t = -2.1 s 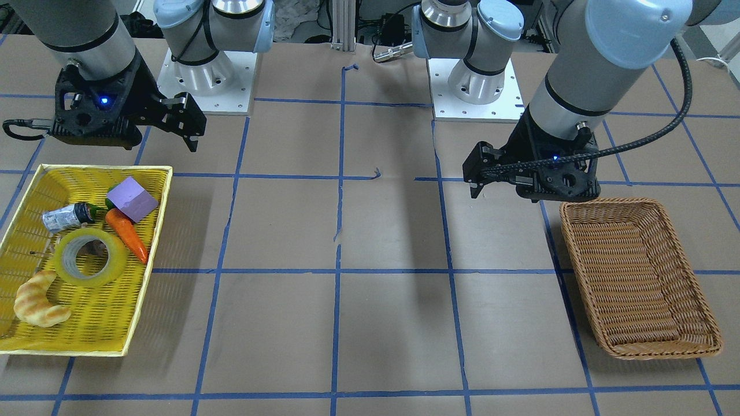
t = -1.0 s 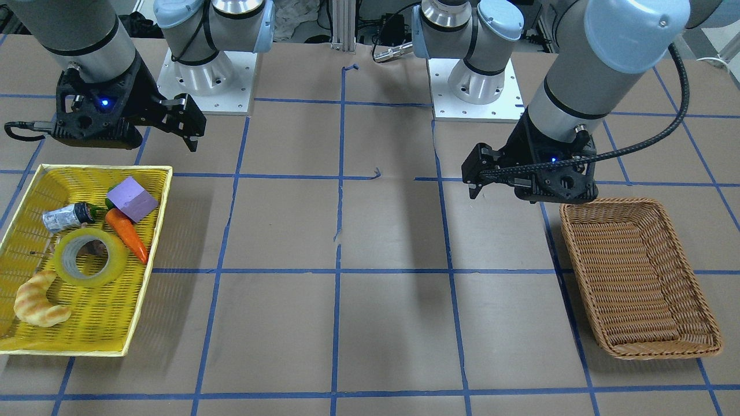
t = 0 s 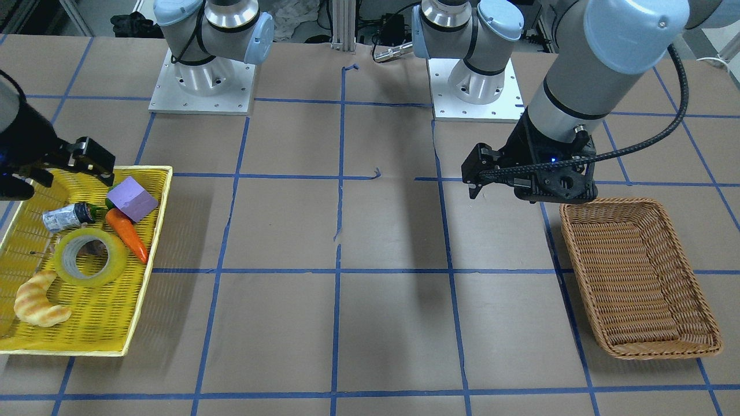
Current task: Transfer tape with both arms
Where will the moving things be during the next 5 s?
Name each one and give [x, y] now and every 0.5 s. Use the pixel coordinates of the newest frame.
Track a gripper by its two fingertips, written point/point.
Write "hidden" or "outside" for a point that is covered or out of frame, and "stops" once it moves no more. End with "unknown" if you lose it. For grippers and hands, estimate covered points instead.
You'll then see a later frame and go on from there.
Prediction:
yellow tape roll: [90, 257] [90, 257] [90, 257] [95, 257] [121, 257] [147, 257] [268, 247] [348, 233] [375, 229] stops
robot's left gripper: [527, 199]/[473, 196] [525, 201]/[472, 198] [524, 203]/[471, 199] [525, 203]/[471, 199] [525, 203]/[471, 200] [525, 204]/[471, 200] [525, 205]/[471, 201] [524, 206]/[471, 203] [523, 208]/[470, 204] [506, 207]/[455, 203] [440, 212]/[397, 207]
robot's right gripper: [112, 186]/[55, 187] [66, 238]/[13, 240] [80, 256]/[34, 257] [83, 251]/[61, 251] [46, 252]/[33, 252] [124, 260]/[111, 260] [265, 252]/[253, 252] [346, 236]/[335, 236] [370, 227]/[353, 227] [334, 238]/[290, 238] [221, 228]/[170, 227]

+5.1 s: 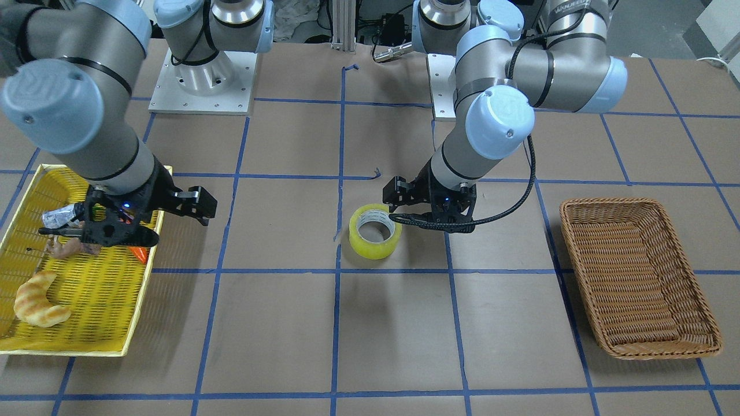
yellow tape roll: [375, 231] [375, 231] [375, 231] [400, 240] [456, 247] [555, 244] [620, 246] [625, 257] [630, 268] stops
robot's left gripper: [434, 213]/[392, 209] [420, 226]/[381, 222] [413, 236]/[381, 234] [405, 238]/[396, 238] [489, 255]/[479, 254] [603, 253]/[592, 251] [658, 252]/[647, 250] [660, 271]/[648, 269] [676, 273]/[633, 265] [623, 235]/[571, 227] [554, 179]/[500, 177]
robot's right gripper: [208, 221]/[156, 219] [177, 184]/[120, 179] [180, 179]/[125, 174] [183, 179]/[126, 175] [180, 185]/[122, 183] [179, 181]/[120, 180] [183, 178]/[124, 177] [183, 178]/[124, 177] [184, 176]/[125, 176] [187, 168]/[128, 168] [190, 164]/[132, 164]

